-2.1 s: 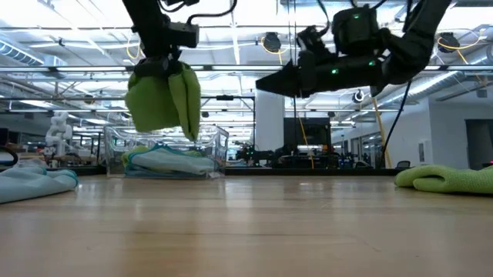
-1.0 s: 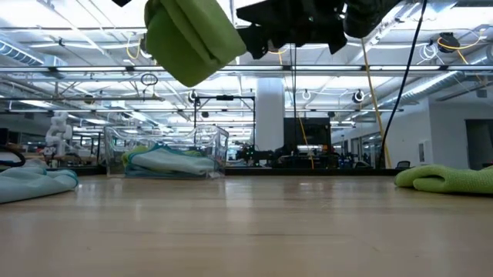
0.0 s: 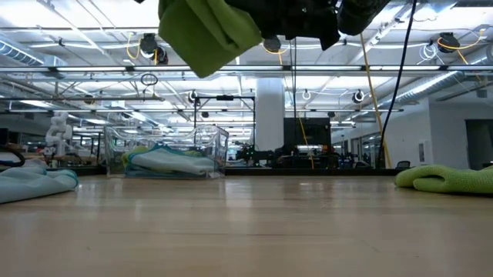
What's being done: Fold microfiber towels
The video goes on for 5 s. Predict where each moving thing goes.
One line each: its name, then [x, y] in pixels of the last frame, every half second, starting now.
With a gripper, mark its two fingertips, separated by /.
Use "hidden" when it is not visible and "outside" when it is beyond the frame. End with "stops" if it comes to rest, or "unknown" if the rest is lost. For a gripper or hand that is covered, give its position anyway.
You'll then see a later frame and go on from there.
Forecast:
green microfiber towel: [207, 31] [211, 25] [216, 21] [219, 22] [222, 40] [226, 35] [230, 23] [231, 16] [233, 11] [229, 20] [204, 56]
robot's left gripper: outside outside outside outside outside [168, 48]/[174, 41] [195, 45]/[208, 22] [222, 7]/outside outside outside [198, 22]/[198, 22]
robot's right gripper: outside/[207, 17] outside/[208, 12] outside/[207, 2] outside [214, 29]/[214, 29] [218, 34]/[218, 34] outside outside outside [228, 3]/[229, 9] [262, 56]/[262, 64]

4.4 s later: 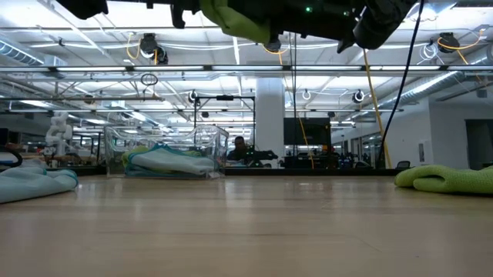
green microfiber towel: [234, 13] [209, 49] [184, 85] [159, 122] [157, 150] [163, 148] [163, 148] [163, 148] [163, 149] [164, 152] [166, 155]
robot's left gripper: outside [206, 11]/[206, 10] [180, 65]/[180, 64] [173, 115]/[172, 115] [171, 153]/[169, 152] [183, 148]/[176, 150] [190, 119]/[183, 128] [194, 90]/[195, 91] [173, 134]/[173, 135] [171, 154]/[171, 154] [177, 153]/[177, 153]
robot's right gripper: [228, 2]/[229, 5] [250, 45]/[251, 54] [283, 73]/[280, 79] [306, 90]/[299, 92] [305, 88]/[299, 89] [305, 88]/[299, 89] [307, 86]/[299, 88] [307, 86]/[299, 88] [306, 82]/[299, 85] stops

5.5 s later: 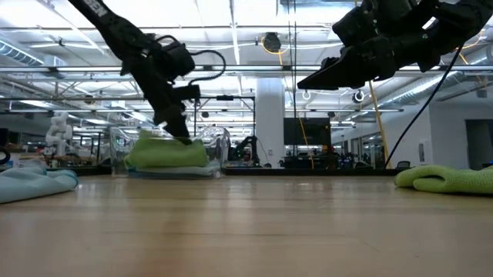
robot's left gripper: [191, 144]/[191, 144] [196, 162]/[196, 162] [175, 126]/[175, 127] [156, 145]/[156, 145] [154, 140]/[154, 140] [150, 93]/[150, 93] [128, 92]/[128, 92] [123, 144]/[125, 143] [97, 166]/[110, 167] [57, 177]/[69, 179] outside/[14, 176]
robot's right gripper: [306, 82]/[299, 85] [306, 82]/[299, 85] [307, 83]/[299, 86] [307, 84]/[300, 87] [307, 84]/[300, 87] [306, 82]/[300, 89] [316, 70]/[308, 85] [354, 54]/[337, 77] [375, 47]/[357, 73] stops

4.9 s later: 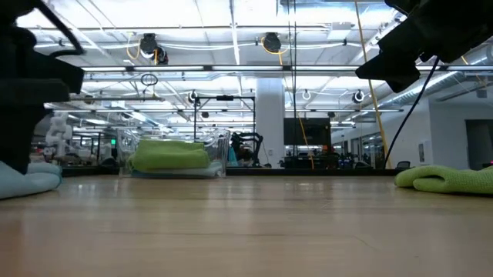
light blue microfiber towel: [23, 181] [26, 182] [27, 184] [27, 184] [27, 184] [27, 183] [27, 179] [31, 174] [47, 165] [84, 150] [109, 143]
robot's left gripper: [4, 171]/[19, 176] [15, 144]/[31, 144] outside outside outside outside outside outside [48, 134]/[48, 134] [117, 97]/[117, 97] [148, 82]/[148, 82]
robot's right gripper: [377, 48]/[360, 73] [373, 48]/[356, 72] [373, 48]/[356, 72] [373, 48]/[356, 72] [373, 48]/[356, 72] [369, 51]/[354, 72] [359, 48]/[347, 67] stops

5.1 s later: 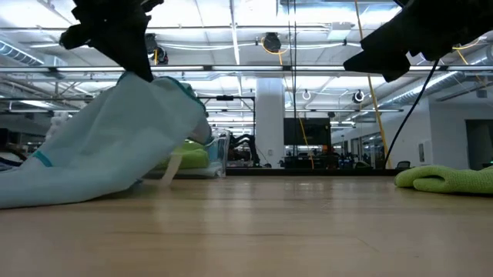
light blue microfiber towel: [113, 142] [144, 108] [163, 86] [168, 79] [172, 72] [178, 69] [197, 79] [208, 83] [208, 83] [206, 85] [201, 91]
robot's left gripper: [149, 81]/[149, 81] [166, 30]/[166, 30] [172, 23]/[172, 23] [176, 8]/[176, 8] outside outside outside outside outside outside [208, 3]/[208, 3]
robot's right gripper: [360, 47]/[347, 66] [359, 45]/[346, 64] [354, 28]/[342, 51] [354, 27]/[341, 49] [354, 28]/[342, 51] [339, 15]/[330, 37] [308, 20]/[308, 37] [281, 33]/[282, 52] [260, 31]/[261, 36] [262, 29]/[262, 29] [280, 29]/[279, 36]

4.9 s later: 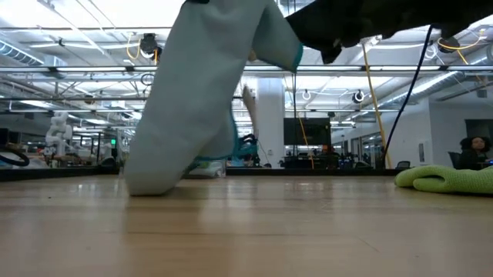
light blue microfiber towel: [200, 91] [202, 90] [204, 90] [208, 99] [215, 113] [223, 126] [226, 130] [228, 133] [229, 136] [228, 135] [220, 134]
robot's left gripper: outside outside outside outside [211, 6]/[211, 5] [214, 40]/[213, 36] [203, 42]/[198, 33] [218, 80]/[217, 76] [221, 86]/[219, 88] [218, 82]/[217, 83] [201, 71]/[200, 71]
robot's right gripper: [273, 31]/[273, 34] [276, 25]/[275, 48] [271, 24]/[270, 25] [274, 41]/[274, 43] [284, 49]/[284, 49] [283, 46]/[283, 47] [282, 47]/[282, 47] [281, 46]/[281, 46] [283, 50]/[283, 50] [283, 51]/[283, 51] [285, 60]/[285, 60]

